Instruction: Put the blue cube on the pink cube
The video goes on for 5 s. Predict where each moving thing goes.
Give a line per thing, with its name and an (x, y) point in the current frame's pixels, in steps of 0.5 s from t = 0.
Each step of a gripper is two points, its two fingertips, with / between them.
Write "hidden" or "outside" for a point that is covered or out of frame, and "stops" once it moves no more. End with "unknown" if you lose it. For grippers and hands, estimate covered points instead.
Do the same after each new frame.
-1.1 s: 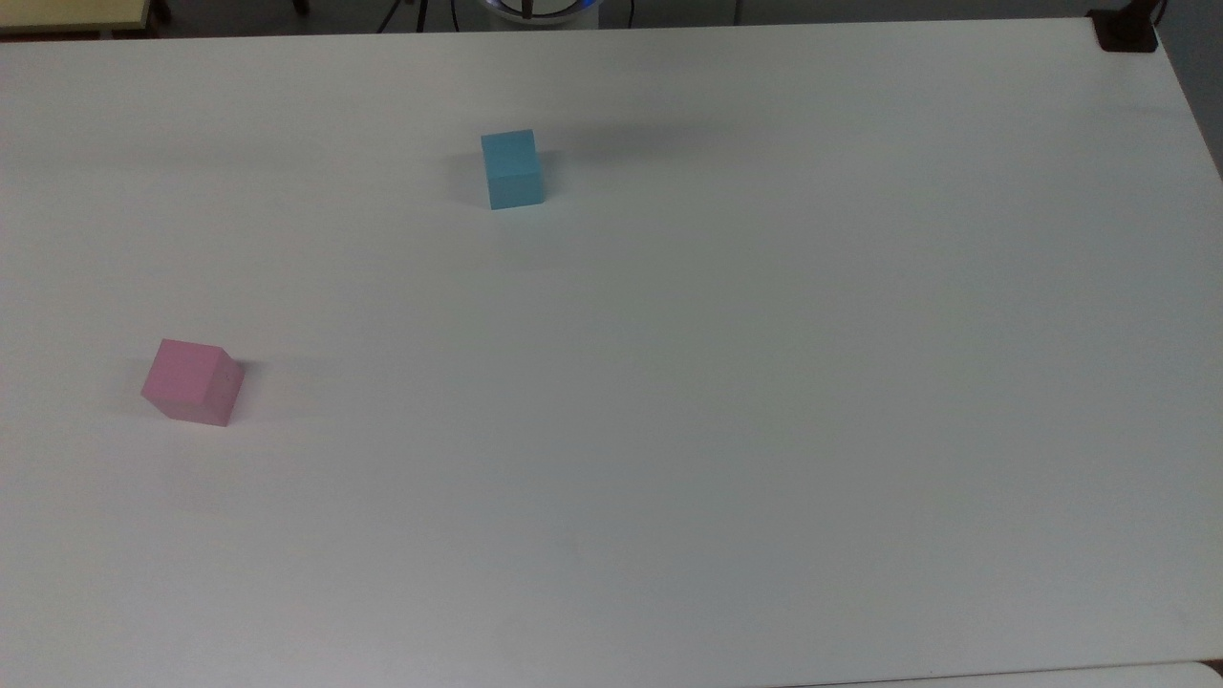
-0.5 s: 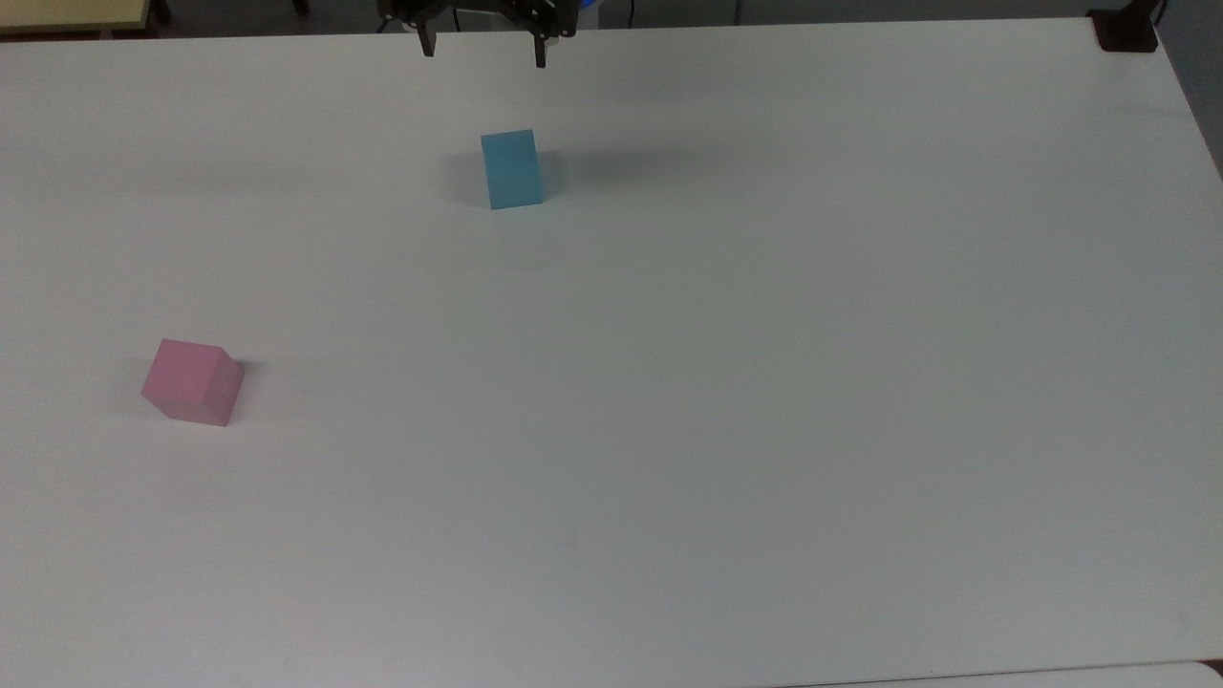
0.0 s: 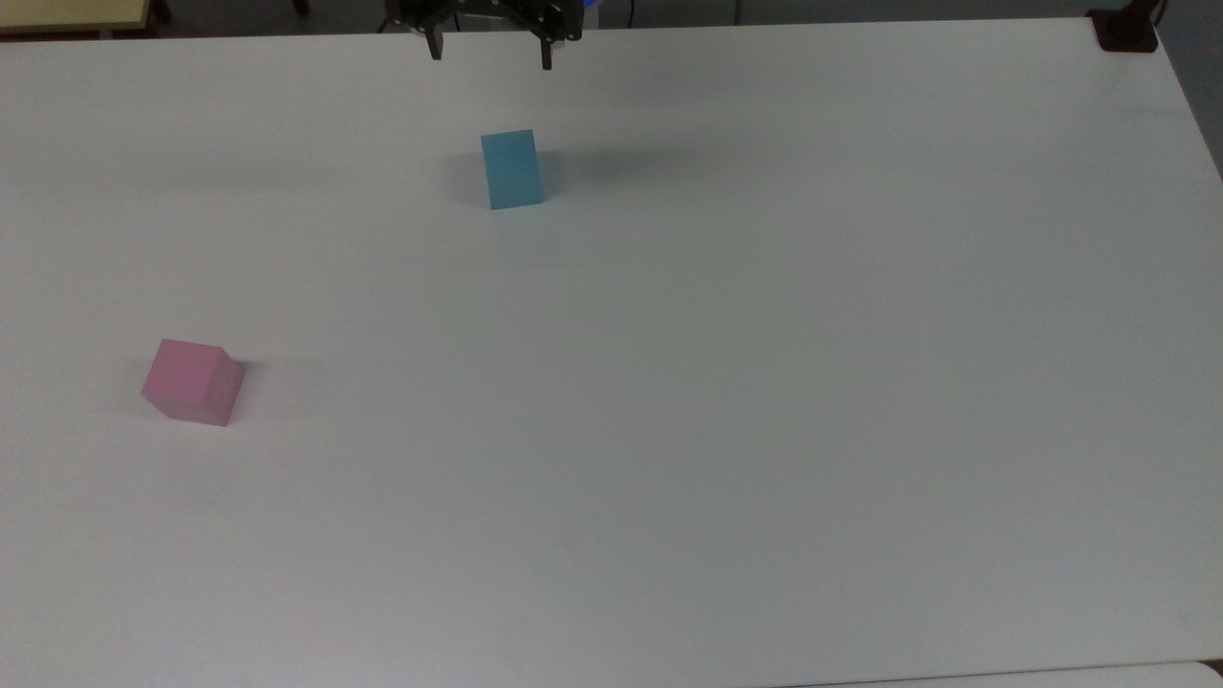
blue cube: (512, 168) (512, 168) (512, 168) (509, 167) (500, 165) (359, 182) (242, 289) (190, 325) (183, 344) stops
gripper: (443, 51)/(544, 60) (479, 116)/(567, 116) (476, 151)/(554, 140) (483, 180)/(553, 168) (480, 172)/(528, 163) (312, 181)/(372, 177) (206, 306)/(268, 309) (158, 323)/(219, 331) (157, 342)/(215, 351) (119, 338)/(214, 357) (110, 316)/(208, 342)

